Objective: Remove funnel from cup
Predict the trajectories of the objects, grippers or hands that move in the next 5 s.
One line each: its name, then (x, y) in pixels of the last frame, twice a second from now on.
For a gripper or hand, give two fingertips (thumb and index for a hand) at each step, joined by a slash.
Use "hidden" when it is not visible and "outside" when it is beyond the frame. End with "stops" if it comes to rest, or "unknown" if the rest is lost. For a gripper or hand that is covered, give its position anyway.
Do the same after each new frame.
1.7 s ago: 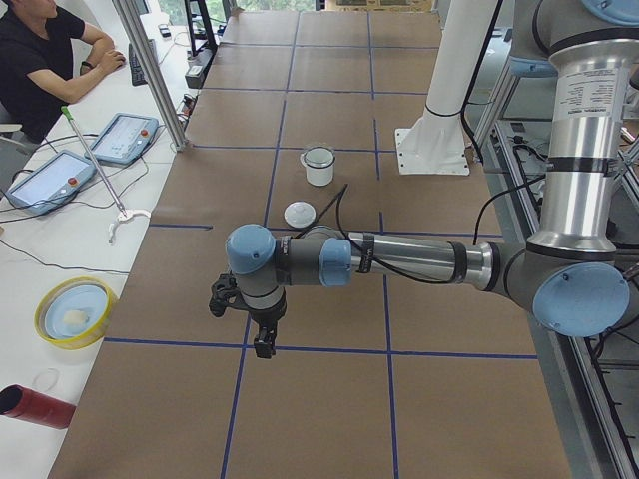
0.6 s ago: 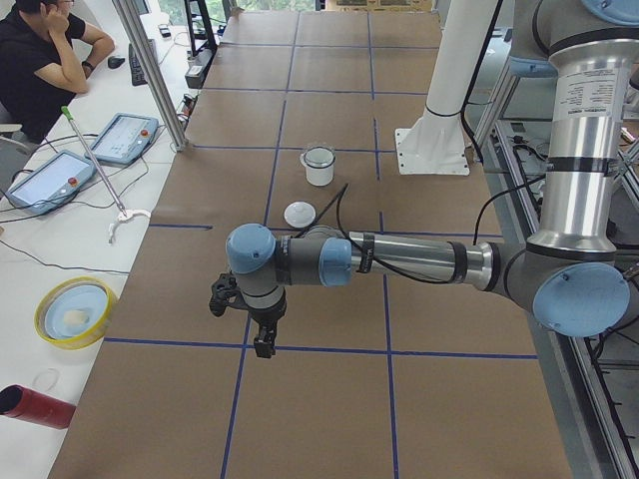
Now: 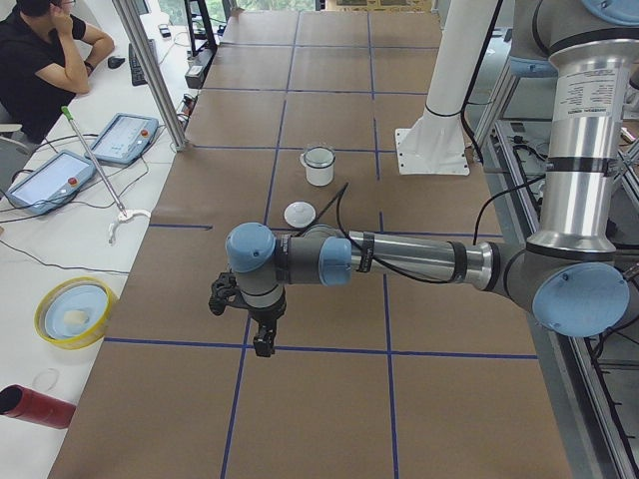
robot's left gripper: (270, 351)/(279, 316) (260, 341)/(270, 307) (241, 284)/(250, 252) (258, 218)/(264, 190) (271, 174)/(275, 149) (288, 159)/(293, 138) (296, 159)/(302, 142) (303, 168)/(309, 152) (312, 170)/(318, 154) (314, 173)/(318, 162) (315, 169)/(316, 166)

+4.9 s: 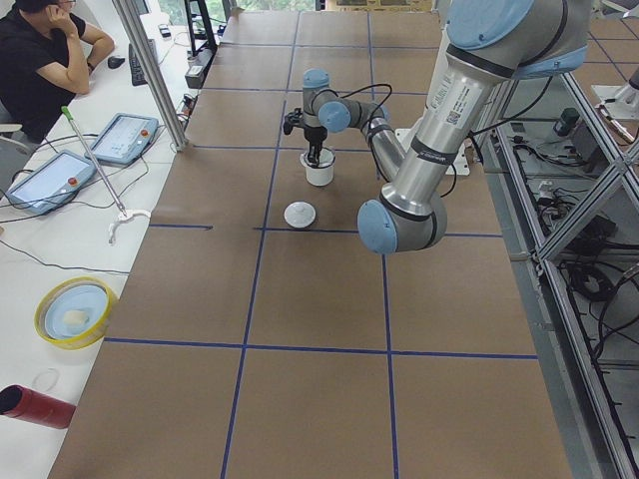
clear funnel: (318, 158) (318, 157) (318, 156) (317, 147) (313, 136) (280, 133) (247, 129) (214, 126) (221, 154) (228, 170) (234, 181)
robot's left gripper: (315, 170)/(316, 166) (316, 168)/(316, 166) (315, 165)/(316, 164) (309, 159)/(309, 158) (305, 143)/(306, 142) (289, 128)/(289, 127) (254, 123)/(254, 122) (221, 139)/(221, 138) (225, 171)/(225, 170) (235, 186)/(235, 186) (236, 197)/(237, 197)

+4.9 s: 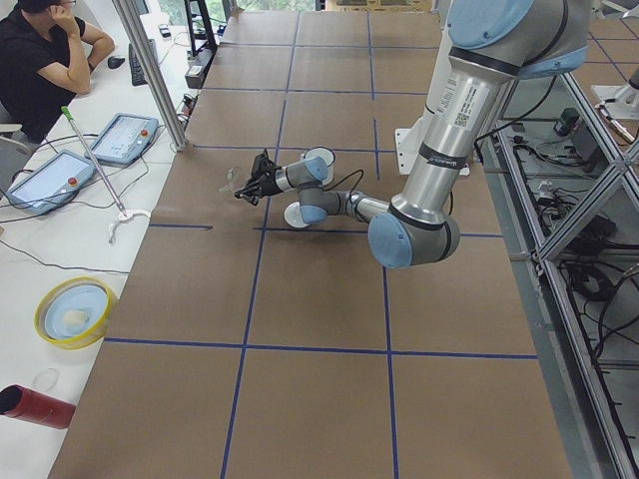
clear funnel: (234, 181) (234, 185) (234, 189) stops
hand on the left: (53, 15)/(51, 7) (52, 15)/(50, 7) (52, 14)/(50, 6) (51, 14)/(49, 6) (53, 13)/(52, 5) (53, 14)/(52, 6) (53, 14)/(52, 6) (54, 15)/(53, 7) (55, 15)/(54, 8) (57, 20)/(57, 13) (60, 35)/(63, 30)
robot's left gripper: (236, 196)/(237, 195) (236, 202)/(236, 201) (236, 204)/(236, 202) (235, 208)/(241, 190) (241, 201)/(250, 183) (269, 218)/(279, 198) (285, 210)/(292, 191) (284, 219)/(290, 201) (289, 220)/(294, 203) (291, 219)/(295, 204) (294, 218)/(298, 203)

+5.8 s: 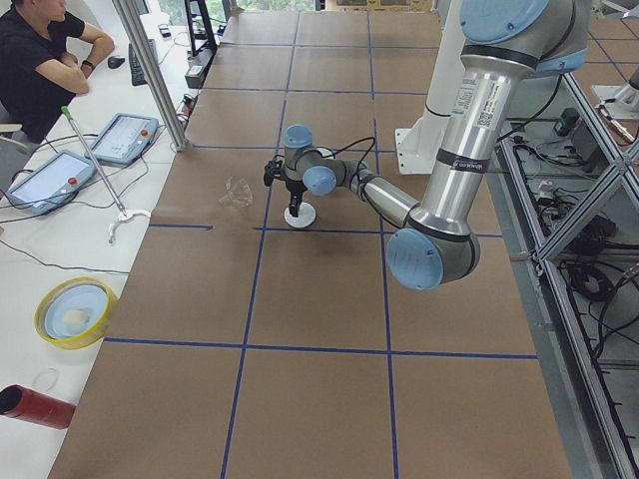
white round lid: (300, 214) (300, 214) (300, 213) (302, 207) (304, 195) (308, 172) (312, 164) (317, 156) stops
hand on the left: (64, 58)/(72, 56) (74, 61)/(82, 59) (84, 65)/(92, 63) stops
hand on the right: (73, 73)/(76, 81) (69, 41)/(69, 41) (66, 10)/(63, 2) stops
robot's left gripper: (296, 218)/(299, 206) (296, 218)/(300, 206) (297, 216)/(300, 205) (299, 212)/(301, 205) (304, 191)/(306, 184) (308, 162)/(309, 155) (320, 148)/(320, 141) (321, 149)/(321, 142) stops

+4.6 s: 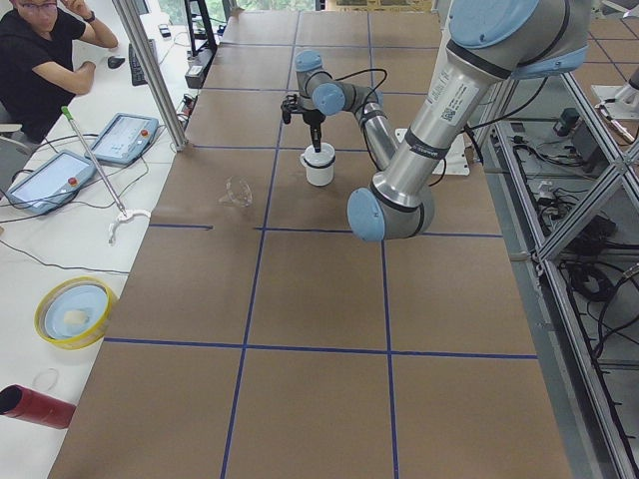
robot's left gripper: (318, 153)/(318, 147) (318, 153)/(318, 147) (316, 158)/(316, 145) (316, 157)/(316, 140) (302, 155)/(304, 137) (257, 167)/(269, 150) (225, 212)/(242, 192) (229, 276)/(244, 250) (249, 343)/(261, 309) (257, 363)/(266, 326) (267, 367)/(274, 330)

